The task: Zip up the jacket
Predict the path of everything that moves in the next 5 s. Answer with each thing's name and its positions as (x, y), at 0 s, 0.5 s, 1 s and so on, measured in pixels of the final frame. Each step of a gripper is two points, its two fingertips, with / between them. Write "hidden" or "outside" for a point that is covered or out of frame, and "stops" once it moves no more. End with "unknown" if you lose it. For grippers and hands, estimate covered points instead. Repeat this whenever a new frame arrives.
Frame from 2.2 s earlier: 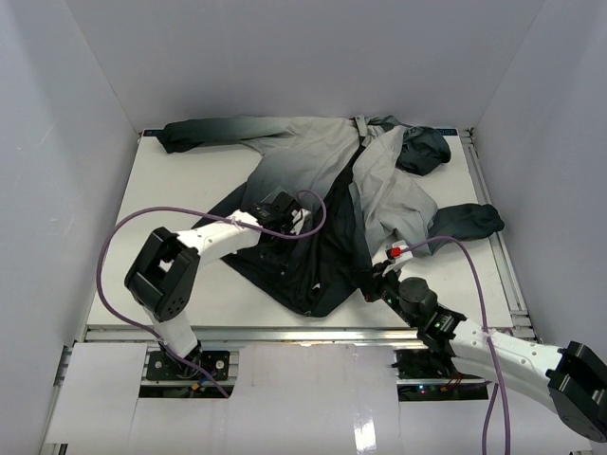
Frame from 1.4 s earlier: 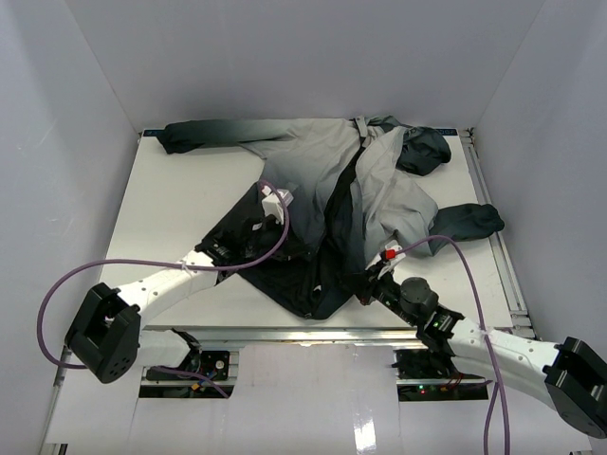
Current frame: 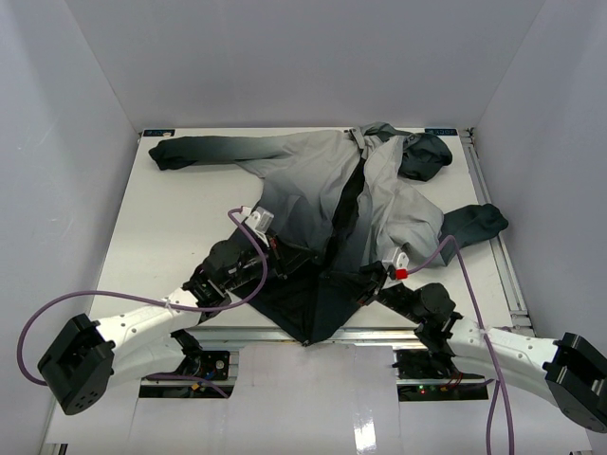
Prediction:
robot's left gripper: (314, 252)/(314, 252) (313, 254)/(313, 254) (314, 255)/(314, 255) (314, 257)/(314, 257) (313, 257)/(313, 257) (314, 257)/(314, 257) (315, 258)/(315, 258) (317, 258)/(317, 258) (317, 260)/(317, 260) (317, 261)/(317, 261) (316, 260)/(321, 266)
robot's right gripper: (330, 270)/(330, 270) (331, 268)/(331, 268) (330, 266)/(330, 266) (328, 267)/(328, 267) (325, 267)/(325, 267) (329, 261)/(329, 261) stops

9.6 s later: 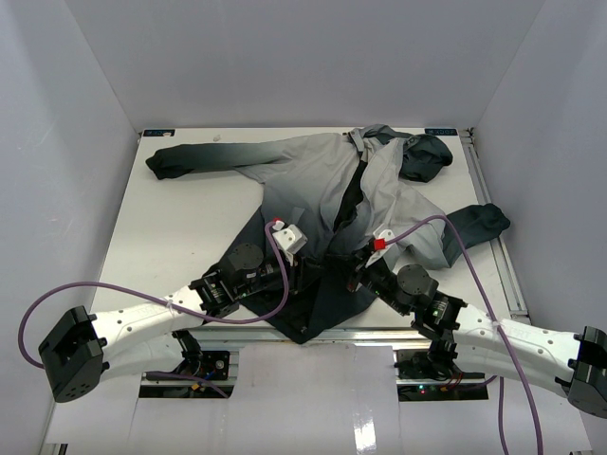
grey and dark green jacket: (333, 224) (333, 224) (334, 225) (335, 225) (336, 227) (337, 231) (339, 235) stops
robot's left gripper: (319, 263)/(325, 270) (323, 267)/(323, 267) (326, 268)/(327, 268) (330, 268)/(330, 269) (331, 270)/(332, 271) (334, 286)/(334, 287) (335, 294)/(335, 295) (336, 296)/(336, 297) stops
robot's right gripper: (327, 255)/(327, 255) (326, 256)/(326, 256) (329, 254)/(329, 254) (331, 252)/(331, 252) (328, 255)/(334, 251) (341, 263)/(356, 251) (346, 257)/(364, 238) (331, 267)/(344, 246) (337, 304)/(348, 281) (334, 314)/(343, 292) (335, 315)/(342, 294)

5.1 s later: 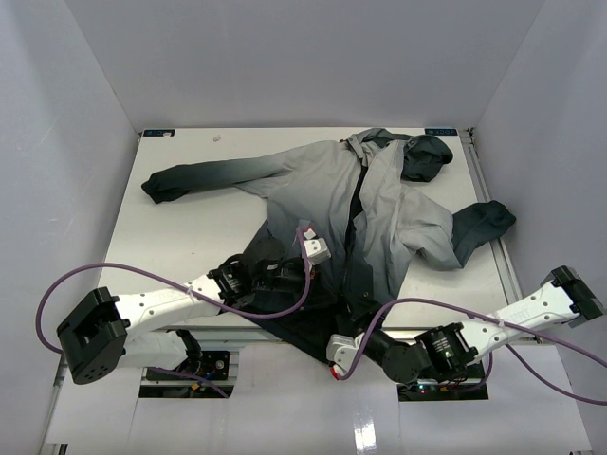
robot's right gripper: (335, 314)/(343, 294) (336, 311)/(343, 294) (336, 311)/(341, 296) (337, 307)/(341, 294) (338, 302)/(342, 293) (340, 297)/(342, 294) (342, 294)/(342, 294) (342, 291)/(342, 291) (339, 294)/(340, 292) (340, 293)/(340, 293) (338, 278)/(338, 278)

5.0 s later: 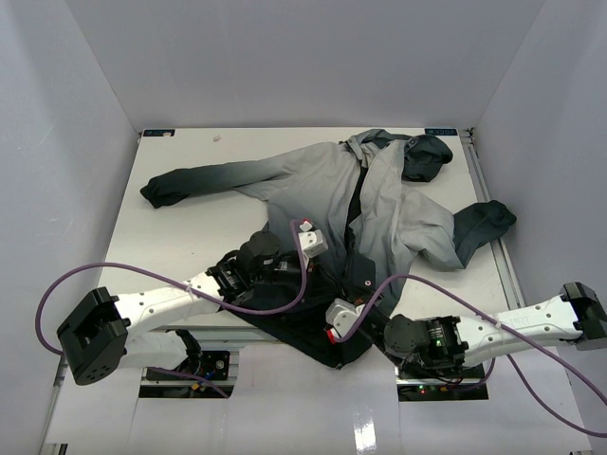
grey and dark green jacket: (339, 237) (339, 237) (339, 237) (339, 238) (337, 237) (331, 234) (321, 228) (314, 226) (311, 228) (310, 231) (309, 234)
robot's left gripper: (341, 290)/(341, 291) (340, 283)/(340, 284) (336, 281)/(336, 283) (329, 289)/(330, 290) (298, 273)/(299, 274) (259, 262)/(261, 262) (231, 248)/(232, 248) (228, 224)/(229, 224) (211, 212)/(230, 208) (269, 188)/(289, 190) (301, 219)/(309, 222)
robot's right gripper: (338, 278)/(338, 278) (336, 265)/(336, 265) (333, 251)/(333, 251) (339, 234)/(339, 234) (351, 210)/(351, 210) (357, 157)/(357, 157) (401, 119)/(401, 119) (421, 123)/(421, 123) (358, 141)/(369, 140) (346, 157)/(366, 159) (345, 160)/(366, 164)

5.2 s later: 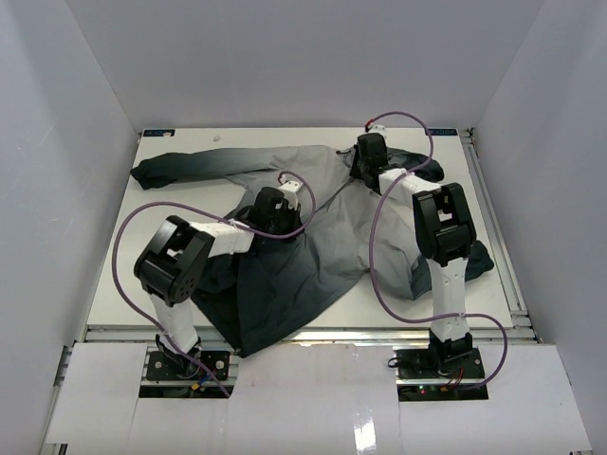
grey and dark green jacket: (308, 235) (303, 253) (302, 260) stops
robot's left gripper: (304, 229)/(304, 229) (308, 255)/(308, 255) (296, 252)/(296, 252) (291, 252)/(297, 253) (313, 206)/(320, 208) (319, 239)/(321, 239) (317, 242)/(318, 242) stops
robot's right gripper: (353, 168)/(357, 168) (359, 181)/(359, 181) (373, 198)/(373, 198) (379, 227)/(382, 227) (381, 217)/(385, 217) (345, 178)/(355, 176) (351, 224)/(362, 221) (354, 218)/(367, 214) (348, 216)/(361, 210) (348, 215)/(364, 208) (354, 228)/(365, 224)

